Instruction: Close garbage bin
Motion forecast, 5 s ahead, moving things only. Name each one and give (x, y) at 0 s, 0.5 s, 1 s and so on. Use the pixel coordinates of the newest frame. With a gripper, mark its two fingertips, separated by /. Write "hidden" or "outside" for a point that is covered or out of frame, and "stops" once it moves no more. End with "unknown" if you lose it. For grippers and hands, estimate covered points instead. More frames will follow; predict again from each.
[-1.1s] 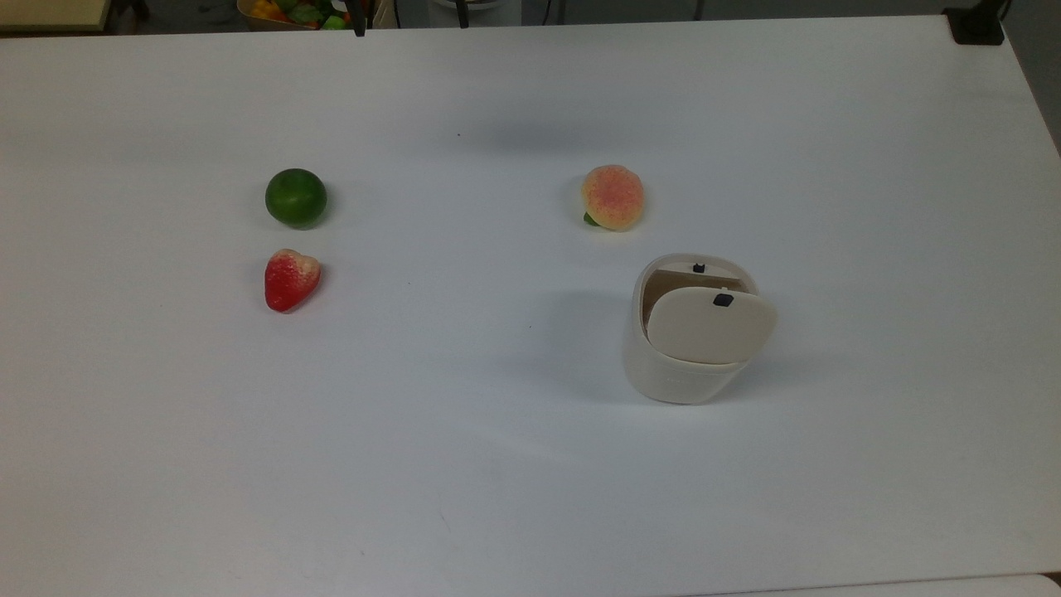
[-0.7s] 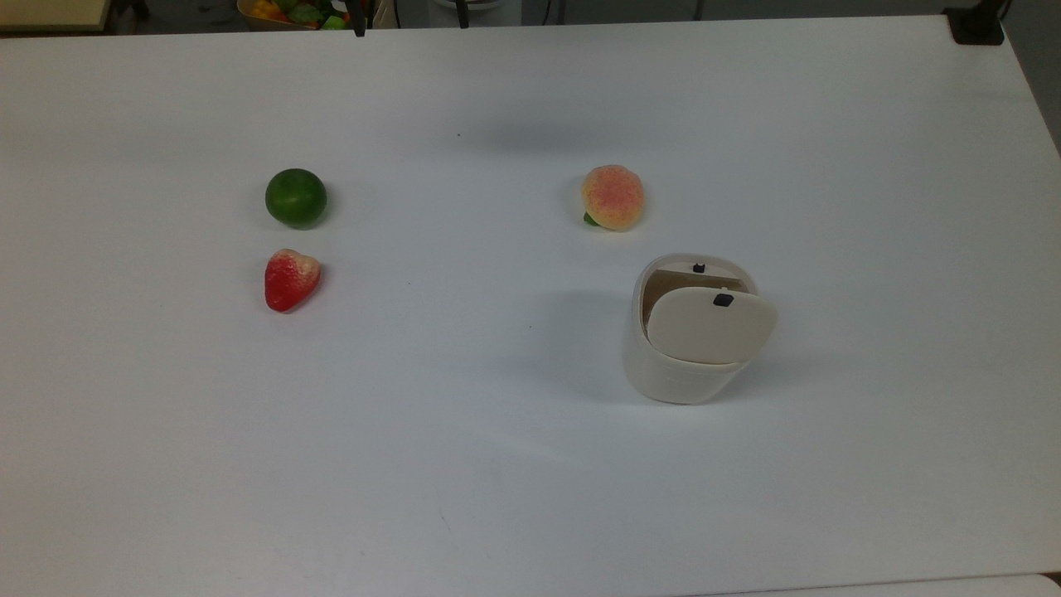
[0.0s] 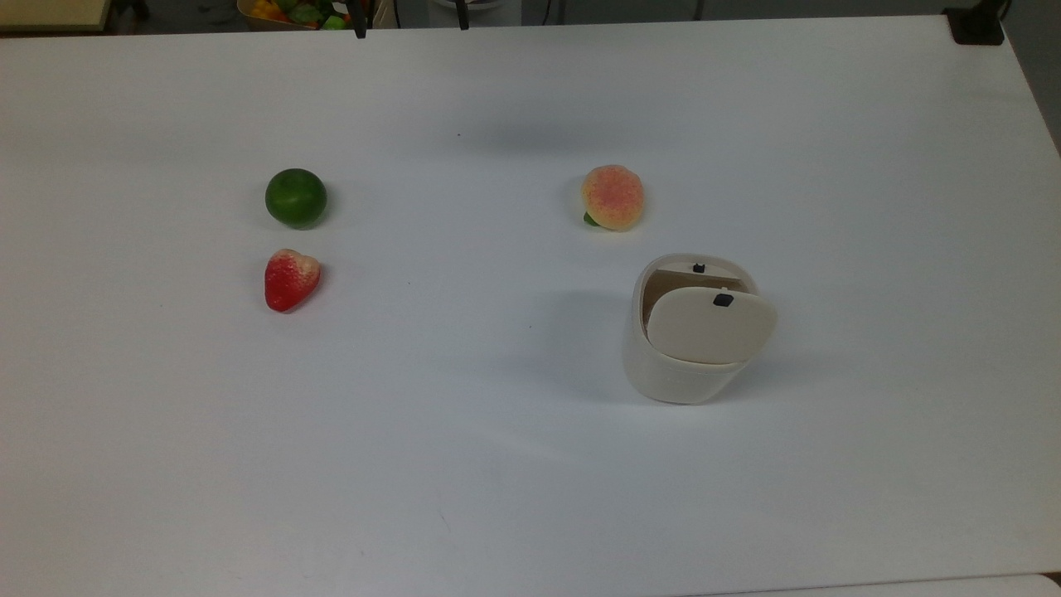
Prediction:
gripper: (369, 36)/(462, 28) (405, 47)/(449, 42) (430, 49)/(431, 49) (461, 81)/(462, 81) (534, 150)/(535, 150) (610, 225)/(611, 224) (667, 287)/(668, 286) (681, 307)/(682, 306) (706, 301)/(708, 301) (695, 302)/(696, 301) (706, 290)/(707, 290)

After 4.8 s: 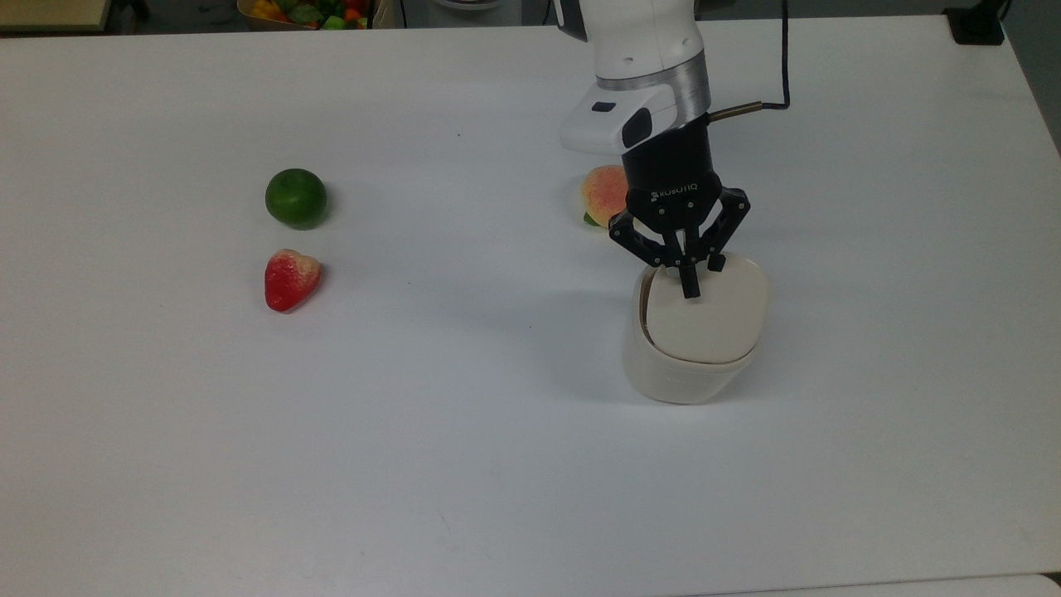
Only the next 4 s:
gripper: (694, 297)/(695, 297) (713, 282)/(714, 282) (706, 282)/(707, 282) (705, 283)/(706, 283) (705, 283)/(706, 283) (684, 265)/(687, 264) (607, 169)/(644, 165) (504, 65)/(593, 62) (380, 29)/(469, 36)

